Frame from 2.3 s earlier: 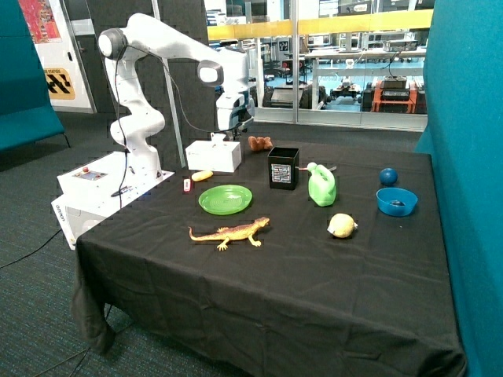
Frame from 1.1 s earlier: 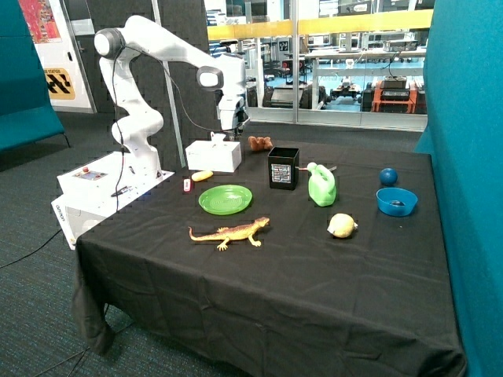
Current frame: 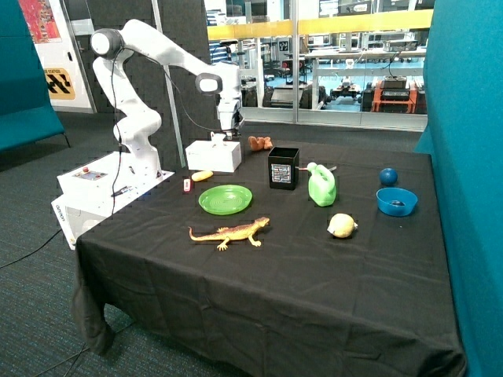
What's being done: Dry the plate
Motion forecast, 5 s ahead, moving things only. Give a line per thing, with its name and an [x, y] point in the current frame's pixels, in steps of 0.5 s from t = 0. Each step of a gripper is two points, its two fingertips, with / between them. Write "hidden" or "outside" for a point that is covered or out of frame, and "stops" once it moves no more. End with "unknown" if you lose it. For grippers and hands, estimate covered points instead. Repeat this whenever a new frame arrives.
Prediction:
gripper: [232, 139]/[237, 133] [228, 140]/[231, 135] [224, 141]/[227, 138] [224, 142]/[227, 137] [225, 144]/[228, 139] [223, 145]/[226, 140] [222, 145]/[225, 140] [223, 143]/[223, 142] [222, 142]/[222, 142] [224, 139]/[224, 139] [226, 133]/[226, 133]

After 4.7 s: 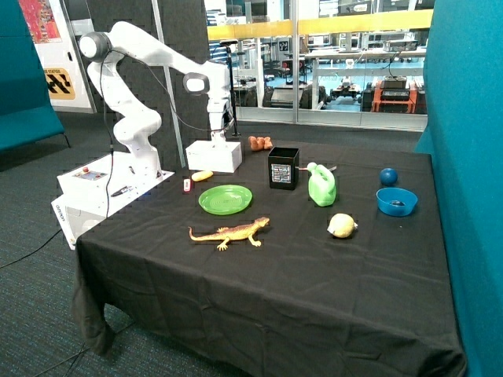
white tissue: [219, 139] [224, 135] [230, 133] [231, 137] [225, 150] [218, 166] [215, 183] [215, 195] [217, 194] [225, 193] [233, 196]
gripper: [224, 136]/[224, 136] [227, 131]/[227, 131] [234, 124]/[234, 124] [235, 129]/[236, 129] [226, 145]/[226, 145] [219, 158]/[219, 158] [217, 175]/[217, 175] [218, 189]/[218, 189] [221, 189]/[221, 189] [229, 188]/[229, 188] [238, 193]/[238, 193]

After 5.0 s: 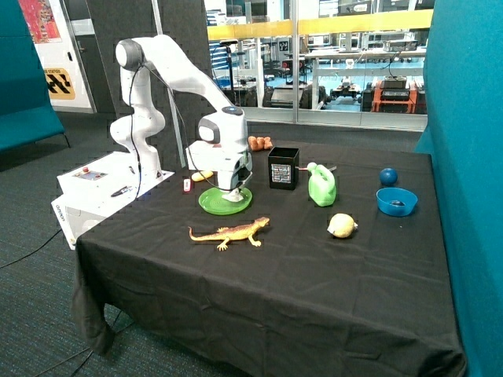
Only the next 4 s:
white tissue: [233, 196] [233, 203] [215, 205] [216, 198] [223, 192] [234, 196] [228, 200] [220, 195] [219, 188]
gripper: [238, 193]/[238, 193] [239, 198]/[239, 198] [221, 200]/[221, 199] [216, 195]/[216, 195] [227, 190]/[227, 190] [240, 193]/[240, 193] [233, 196]/[233, 196] [224, 188]/[224, 188] [222, 179]/[222, 179]

